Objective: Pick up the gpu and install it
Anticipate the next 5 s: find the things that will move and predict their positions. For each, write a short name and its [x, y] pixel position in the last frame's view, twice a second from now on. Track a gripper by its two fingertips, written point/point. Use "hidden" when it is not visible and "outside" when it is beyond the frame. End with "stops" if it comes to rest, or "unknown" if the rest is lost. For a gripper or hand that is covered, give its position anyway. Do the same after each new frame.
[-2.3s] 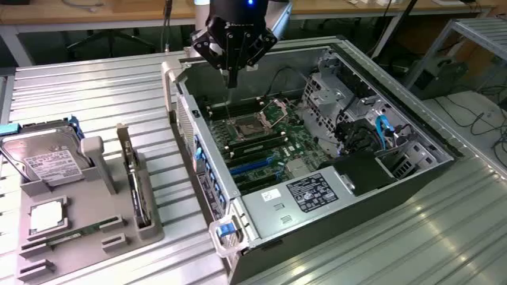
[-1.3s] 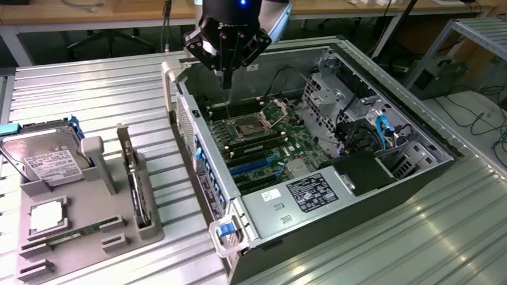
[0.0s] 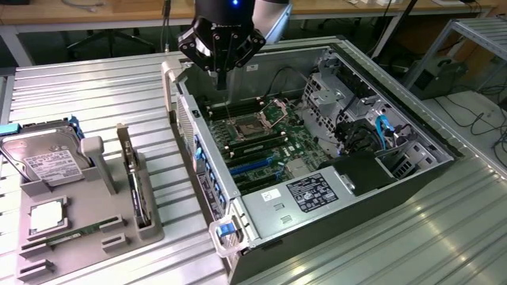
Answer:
gripper: [221, 86]/[220, 86] [217, 87]/[217, 87] [215, 87]/[214, 87] [213, 88]/[212, 88] [211, 88]/[211, 88] [209, 88]/[209, 88] [207, 89]/[206, 89] [205, 89]/[204, 89] [202, 90]/[202, 90] [199, 90]/[199, 90] [197, 91]/[196, 91]

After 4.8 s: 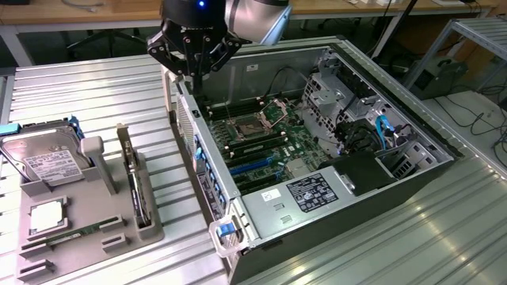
gripper: [198, 91]/[197, 91] [195, 91]/[194, 91] [191, 92]/[191, 92] [187, 93]/[187, 93] [181, 94]/[181, 94] [176, 97]/[176, 97] [172, 100]/[171, 100] [167, 103]/[166, 103] [163, 105]/[162, 106] [158, 108]/[158, 108] [155, 111]/[154, 111]

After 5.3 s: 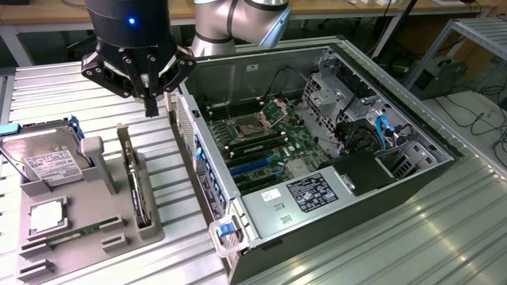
gripper: [151, 113]/[151, 113] [140, 118]/[140, 118] [133, 120]/[133, 120] [125, 122]/[124, 122] [115, 125]/[115, 125] [109, 127]/[109, 127] [109, 127]/[109, 127] [109, 127]/[109, 127] [113, 126]/[105, 127] [122, 124]/[96, 129] [129, 122]/[87, 129]

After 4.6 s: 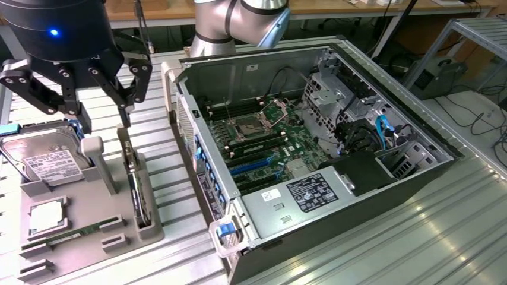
gripper: [123, 124]/[95, 129] [129, 122]/[87, 129] [129, 125]/[89, 133] [131, 131]/[91, 139] [132, 135]/[93, 143] [134, 139]/[95, 147] [135, 143]/[97, 151] [136, 148]/[99, 156] [138, 154]/[102, 162] [140, 157]/[105, 166] [142, 161]/[107, 169]

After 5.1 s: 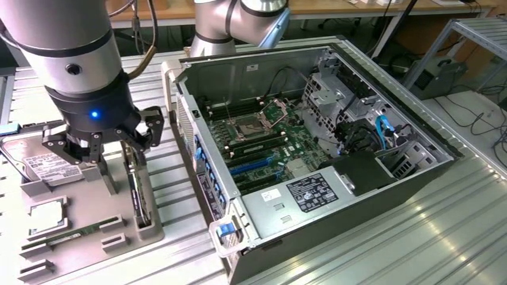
gripper: [142, 162]/[108, 170] [143, 165]/[109, 174] [144, 168]/[111, 177] [144, 171]/[112, 179] [145, 172]/[113, 181] [145, 174]/[114, 182] [145, 177]/[114, 185] [145, 180]/[114, 188] [146, 183]/[116, 191] [148, 185]/[118, 193] [150, 186]/[120, 194]

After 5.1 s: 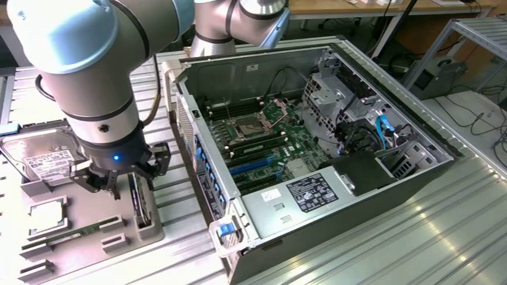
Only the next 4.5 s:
gripper: [150, 187]/[120, 195] [150, 189]/[121, 196] [150, 189]/[122, 197] [148, 190]/[124, 197] [146, 192]/[127, 197] [146, 192]/[127, 197] [146, 192]/[127, 197] [143, 193]/[130, 197] stops

